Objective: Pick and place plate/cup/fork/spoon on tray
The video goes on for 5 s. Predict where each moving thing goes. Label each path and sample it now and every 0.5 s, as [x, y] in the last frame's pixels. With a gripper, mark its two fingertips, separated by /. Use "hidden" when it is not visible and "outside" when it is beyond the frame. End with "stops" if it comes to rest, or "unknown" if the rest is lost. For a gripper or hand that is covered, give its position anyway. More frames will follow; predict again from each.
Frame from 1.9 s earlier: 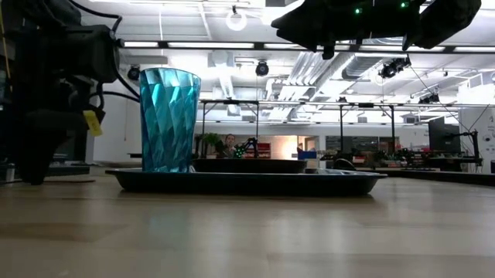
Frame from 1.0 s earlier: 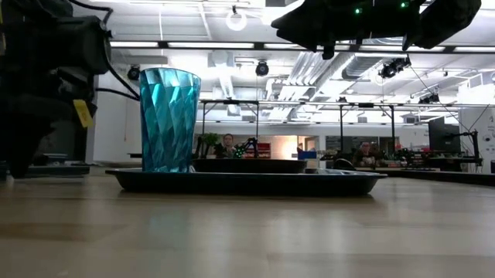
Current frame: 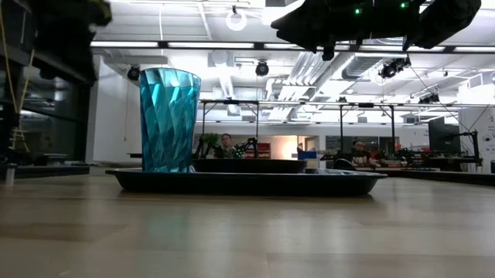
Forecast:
metal fork: [93, 83] [165, 35] [251, 22] [306, 50] [315, 98] [296, 132] [281, 155] [269, 173] [261, 174] [256, 174] [256, 174]
robot's left gripper: [93, 83]/[93, 83] [166, 36]/[166, 36] [258, 15]/[258, 15] [320, 22]/[320, 21] [324, 111]/[324, 111] [293, 135]/[293, 135] [282, 146]/[282, 146] [280, 172]/[280, 173] [265, 176]/[265, 176] [255, 177]/[255, 177] [261, 177]/[261, 177]
robot's right gripper: [272, 25]/[276, 34] [272, 23]/[277, 32] outside outside outside stops

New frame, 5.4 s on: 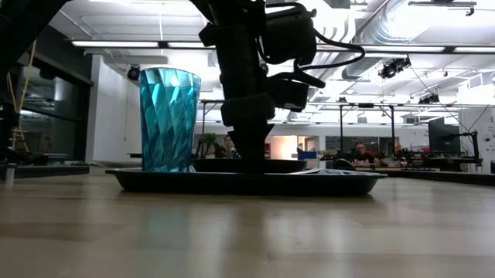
robot's left gripper: [261, 176]/[261, 177] [261, 176]/[261, 177] [259, 175]/[260, 178] [259, 175]/[260, 178] [257, 175]/[258, 179] [260, 173]/[260, 179] [268, 171]/[270, 177] [268, 170]/[268, 178] [268, 142]/[266, 146] [270, 41]/[272, 28] outside

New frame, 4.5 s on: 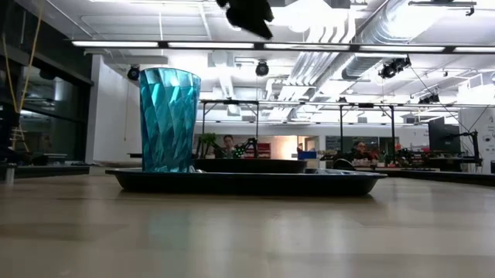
metal fork: [252, 175] [252, 175] [252, 175] [252, 175] [252, 175] [252, 175] [252, 175] [252, 175] [255, 175] [272, 176] [283, 177]
teal faceted cup: [169, 124] [169, 124] [169, 124] [169, 124] [169, 124] [169, 124] [169, 124] [169, 124] [171, 124] [183, 123] [192, 122]
dark metal tray: [247, 181] [247, 181] [247, 181] [247, 181] [247, 181] [247, 181] [247, 181] [247, 181] [250, 182] [265, 182] [276, 183]
dark round plate: [249, 168] [249, 168] [249, 168] [249, 168] [249, 168] [249, 168] [249, 168] [249, 168] [250, 168] [256, 168] [260, 168]
robot's left gripper: [270, 41]/[272, 28] outside outside outside outside outside outside outside outside stops
robot's right gripper: outside outside outside outside outside outside outside [293, 27]/[296, 37] [329, 166]/[329, 166] [354, 189]/[354, 189] [373, 190]/[373, 190]

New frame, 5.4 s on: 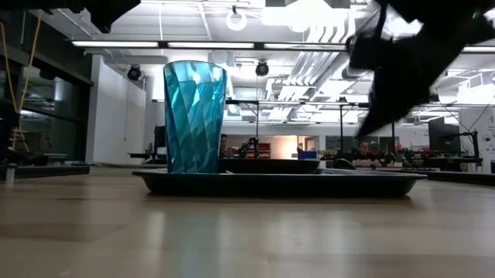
robot's left gripper: outside [140, 0]/outside [122, 2]/outside outside outside [104, 4]/[104, 4] [111, 17]/[111, 17] [113, 20]/[113, 20] [113, 20]/[113, 19] [113, 20]/[113, 20] [114, 43]/[114, 42]
robot's right gripper: [358, 146]/[358, 146] [344, 34]/[344, 34] [341, 15]/[341, 15] [341, 13]/[341, 13] [343, 10]/[343, 10] [349, 3]/[349, 3] [366, 44]/[366, 44] [384, 39]/[384, 39] [385, 55]/[385, 55] [383, 74]/[383, 74] [385, 64]/[385, 64]

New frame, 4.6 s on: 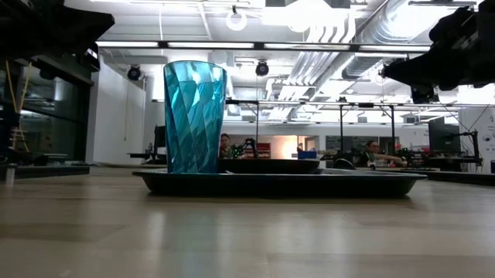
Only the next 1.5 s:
robot's left gripper: [113, 20]/[113, 19] [114, 50]/[114, 50] stops
robot's right gripper: [383, 74]/[383, 74] [385, 64]/[385, 64] [385, 68]/[385, 68] [385, 68]/[385, 68]

